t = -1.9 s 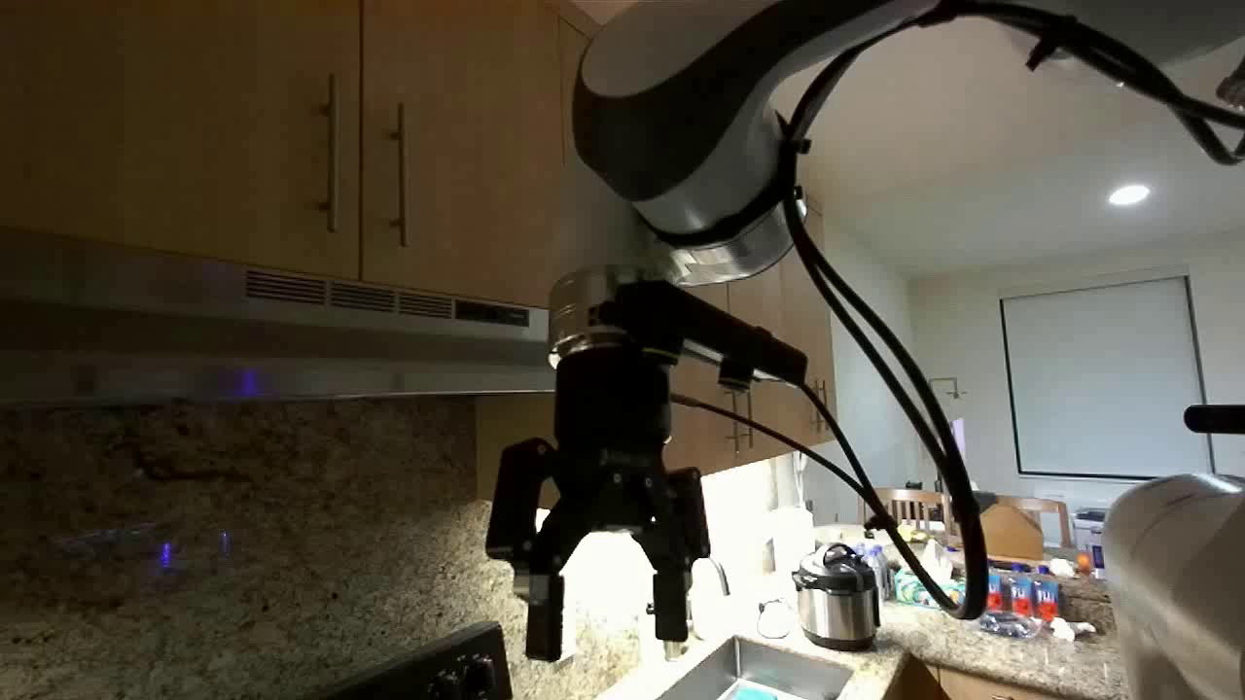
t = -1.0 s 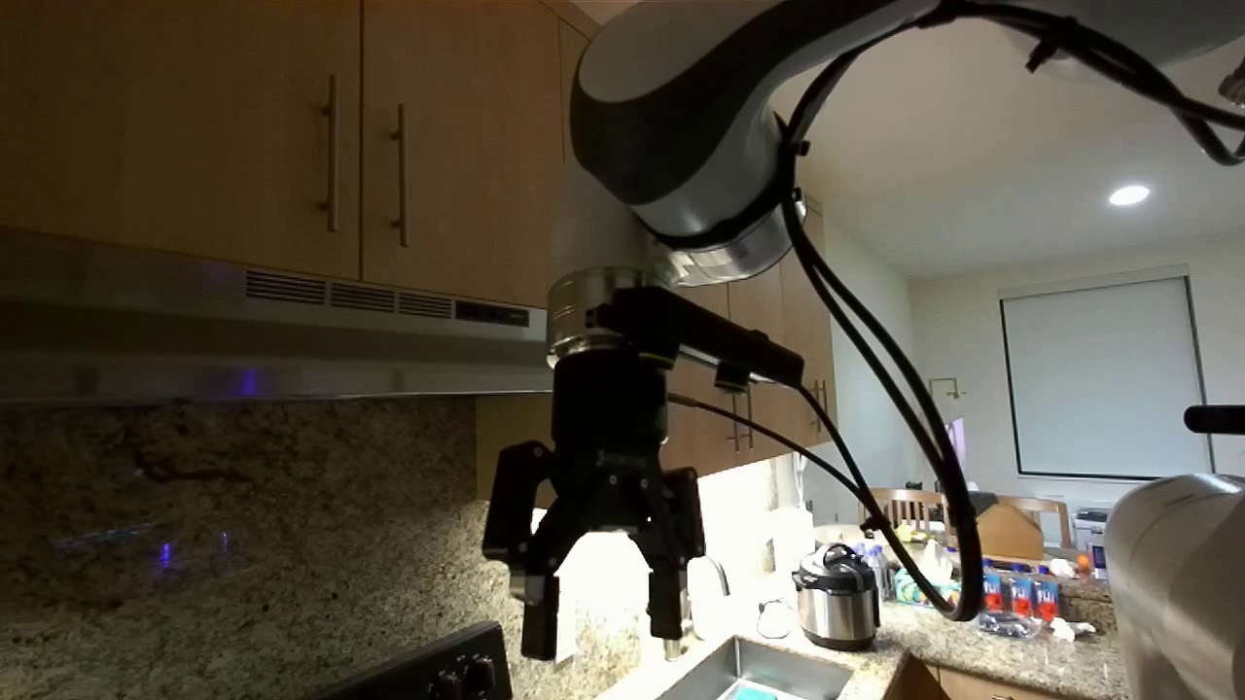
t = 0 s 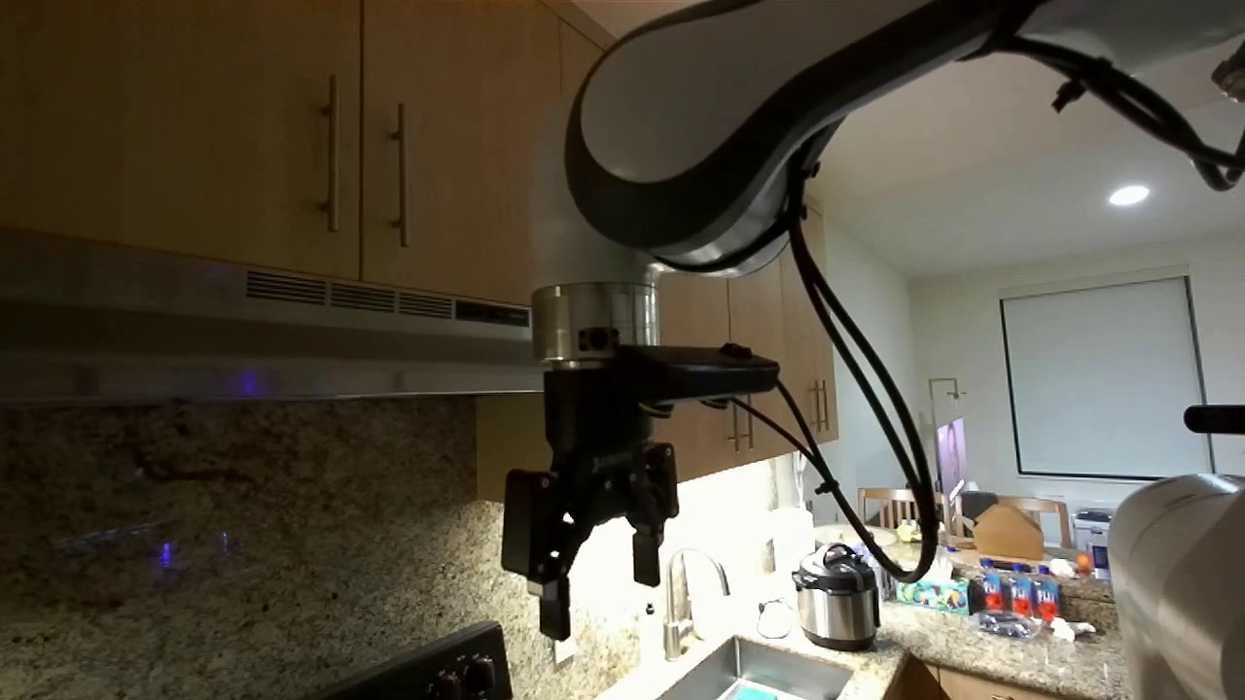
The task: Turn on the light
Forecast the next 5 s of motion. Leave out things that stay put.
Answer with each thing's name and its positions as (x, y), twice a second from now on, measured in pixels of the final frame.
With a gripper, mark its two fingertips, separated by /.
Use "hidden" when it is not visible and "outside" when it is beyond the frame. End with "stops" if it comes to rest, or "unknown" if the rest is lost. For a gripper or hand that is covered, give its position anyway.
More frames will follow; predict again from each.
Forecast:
gripper: (646, 584)/(561, 631) (620, 561)/(544, 612) (596, 548)/(516, 593) (616, 347)/(533, 355) (619, 329)/(536, 334) (591, 332)/(509, 335) (575, 307)/(505, 304) (564, 276)/(505, 265) (558, 279)/(499, 268) (549, 299)/(492, 291) (537, 292)/(483, 282)

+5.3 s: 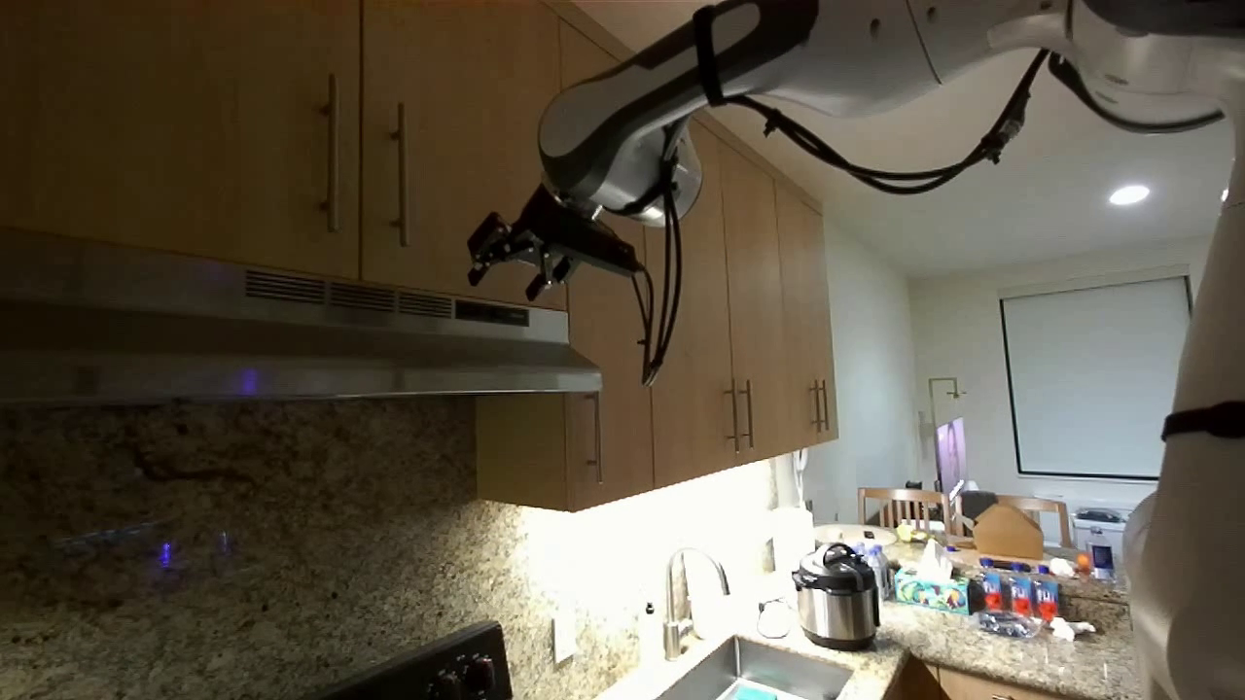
gripper: (526, 297)/(473, 283) (510, 315)/(457, 299) (510, 316)/(458, 300) (523, 307)/(473, 291) (512, 317)/(463, 301) (498, 310)/(453, 292) (504, 314)/(459, 298) (502, 317)/(458, 301) (484, 318)/(439, 301) (482, 318)/(436, 301) (490, 301)/(443, 284)

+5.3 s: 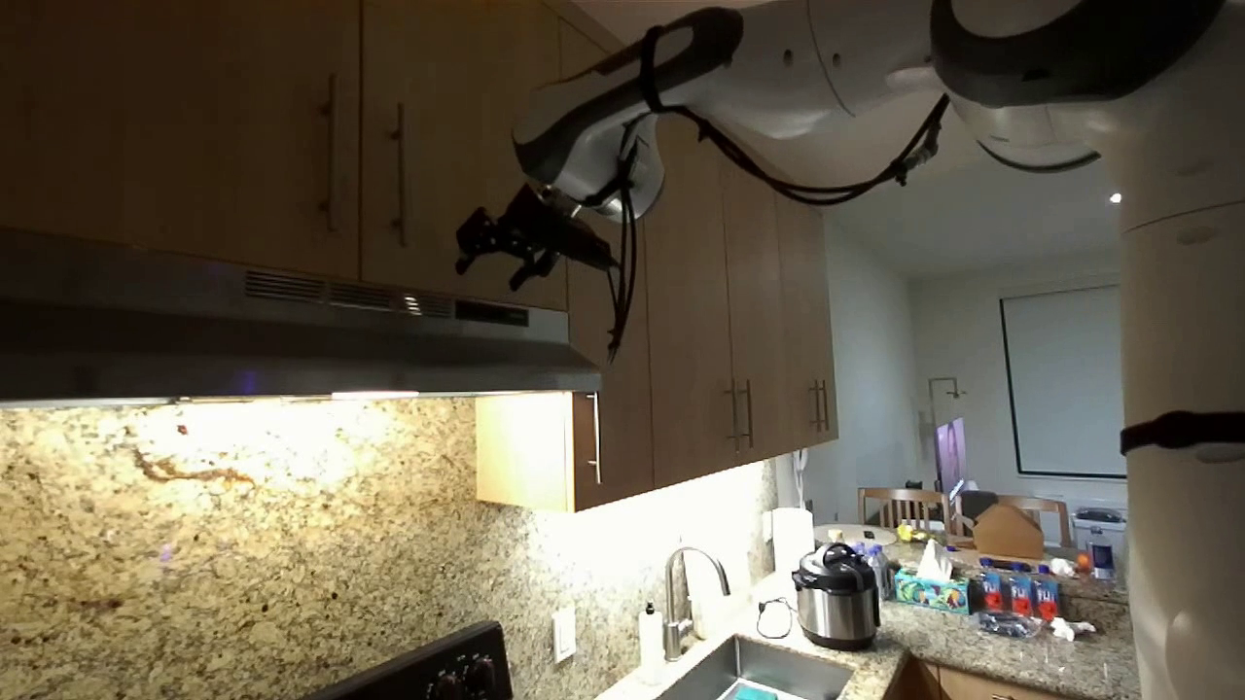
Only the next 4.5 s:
gripper: (510, 287)/(461, 271) (540, 294)/(485, 281) (563, 314)/(503, 305) (645, 335)/(584, 330) (683, 358)/(623, 355) (664, 377)/(603, 377) (623, 456)/(558, 468) (627, 527)/(559, 548) stops

